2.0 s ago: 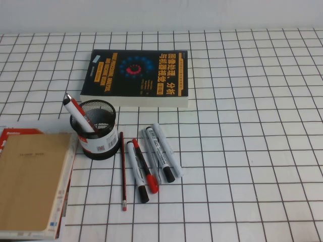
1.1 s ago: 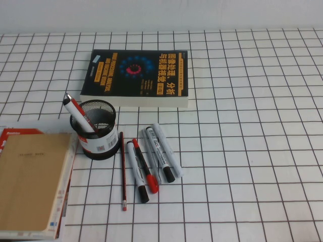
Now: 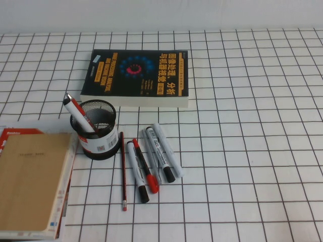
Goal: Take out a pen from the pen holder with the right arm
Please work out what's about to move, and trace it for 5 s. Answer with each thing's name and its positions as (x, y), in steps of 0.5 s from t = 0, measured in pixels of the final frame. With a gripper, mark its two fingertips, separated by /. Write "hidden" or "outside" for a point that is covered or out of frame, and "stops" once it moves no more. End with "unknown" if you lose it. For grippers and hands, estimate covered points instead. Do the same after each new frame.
black robot gripper: outside outside outside (207, 160)/(214, 147) (115, 149)/(128, 136) (85, 132)/(101, 118) (77, 125)/(93, 111) (71, 120)/(86, 107) (70, 116)/(82, 106) (71, 113)/(79, 107) (71, 104)/(77, 99)

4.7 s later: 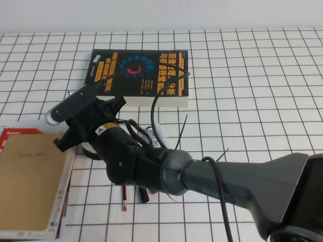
white marker with black cap: hidden hidden (81, 98) (125, 112) (181, 131) (178, 140) (177, 143) stops
black robot gripper: (72, 112)/(78, 107) (70, 99)/(76, 94) (68, 85)/(74, 80) (111, 94)/(119, 90) (165, 108)/(175, 105) (164, 121)/(175, 119) (168, 122)/(180, 120) (174, 114)/(189, 112) (260, 146)/(273, 142) outside outside

